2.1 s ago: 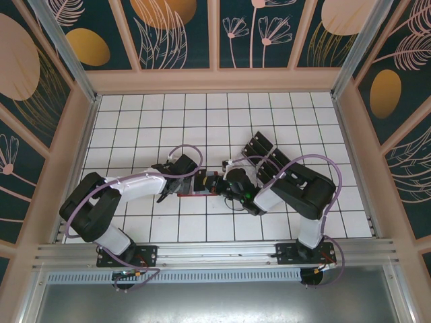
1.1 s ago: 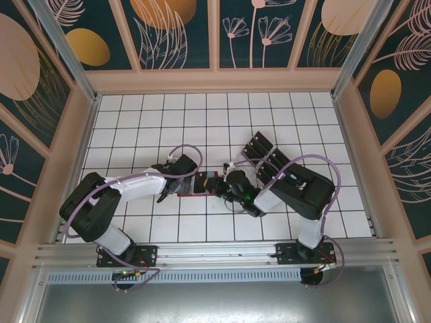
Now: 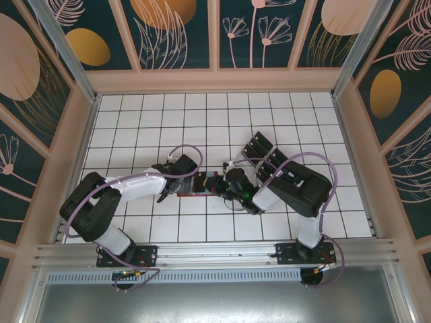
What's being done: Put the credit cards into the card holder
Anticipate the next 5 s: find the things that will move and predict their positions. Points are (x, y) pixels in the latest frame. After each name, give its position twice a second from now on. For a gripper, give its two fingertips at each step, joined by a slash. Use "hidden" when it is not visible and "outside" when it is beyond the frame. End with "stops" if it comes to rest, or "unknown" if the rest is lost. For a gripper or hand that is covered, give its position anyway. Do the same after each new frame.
black credit card: (200, 182) (199, 183) (198, 183) (197, 183) (196, 182) (198, 183) (196, 183) (192, 185) (191, 185) (195, 185) (201, 183)
robot's left gripper: (158, 179)/(181, 184) (158, 179)/(181, 184) (158, 179)/(181, 184) (158, 179)/(181, 184) (158, 178)/(182, 181) (156, 174)/(179, 169) (165, 179)/(185, 172) (169, 178)/(188, 171) (171, 176)/(191, 168) (173, 168)/(192, 160) (175, 175)/(194, 167)
robot's right gripper: (205, 182)/(205, 182) (204, 182)/(204, 182) (205, 183)/(205, 183) (203, 182)/(203, 182) (199, 180)/(203, 182) (200, 179)/(207, 181) (197, 179)/(204, 180) (192, 182)/(198, 183) (194, 182)/(201, 183) (204, 178)/(211, 179) (207, 177)/(213, 179)

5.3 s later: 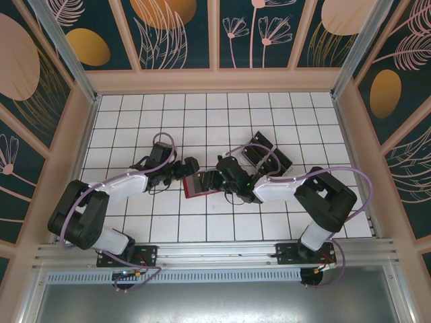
black credit card: (201, 183) (201, 183) (198, 183) (196, 183) (195, 182) stops
robot's right gripper: (205, 178)/(211, 179) (205, 179)/(209, 180) (206, 183)/(207, 183) (201, 184)/(201, 184) (199, 181)/(204, 182) (200, 180)/(205, 181) (198, 179)/(201, 180) (194, 179)/(197, 179) (193, 180)/(198, 180) (197, 180)/(201, 180) (198, 180)/(201, 180)

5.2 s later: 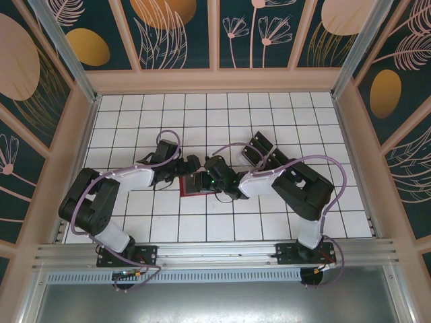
robot's left gripper: (178, 172)/(197, 164) (179, 172)/(197, 164) (179, 172)/(197, 164) (179, 172)/(197, 164) (179, 172)/(197, 164) (179, 169)/(198, 161) (166, 157)/(186, 149) (162, 175)/(182, 169) (168, 184)/(189, 180) (167, 189)/(189, 186) (170, 189)/(191, 188)
robot's right gripper: (197, 180)/(200, 180) (191, 180)/(194, 180) (191, 179)/(196, 180) (192, 179)/(197, 179) (190, 182)/(194, 183) (191, 175)/(197, 175) (207, 174)/(216, 174) (205, 174)/(214, 175) (202, 175)/(211, 176) (197, 174)/(206, 175) (196, 173)/(204, 175)

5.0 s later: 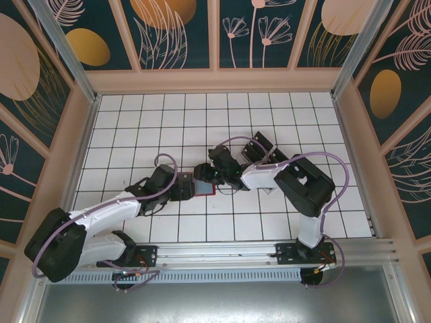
robot's left gripper: (169, 189)/(191, 188) (176, 187)/(197, 187) (177, 187)/(199, 188) (176, 186)/(198, 187) (174, 185)/(197, 185) (174, 185)/(197, 185) (174, 185)/(196, 185) (174, 185)/(196, 185) (170, 181)/(193, 180) (163, 174)/(186, 169) (152, 166)/(173, 158)
robot's right gripper: (196, 173)/(204, 175) (195, 173)/(203, 175) (193, 173)/(201, 175) (193, 173)/(201, 175) (200, 168)/(208, 170) (203, 174)/(211, 176) (201, 174)/(209, 177) (200, 173)/(207, 176) (197, 175)/(204, 177) (192, 176)/(199, 178) (188, 175)/(195, 177)

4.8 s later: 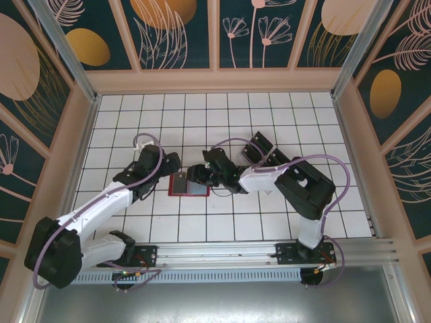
robot's left gripper: (151, 165)/(174, 158) (154, 169)/(176, 162) (155, 177)/(177, 171) (154, 180)/(175, 173) (154, 180)/(175, 173) (153, 180)/(173, 172) (154, 180)/(173, 171) (154, 180)/(173, 171) (152, 179)/(171, 169) stops
robot's right gripper: (188, 175)/(195, 177) (186, 175)/(194, 176) (183, 177)/(190, 178) (179, 179)/(186, 180) (181, 180)/(188, 181) (179, 177)/(186, 178) (184, 178)/(187, 179) (183, 181)/(188, 183) (180, 177)/(183, 178) (176, 179)/(179, 180) (175, 178)/(179, 179)

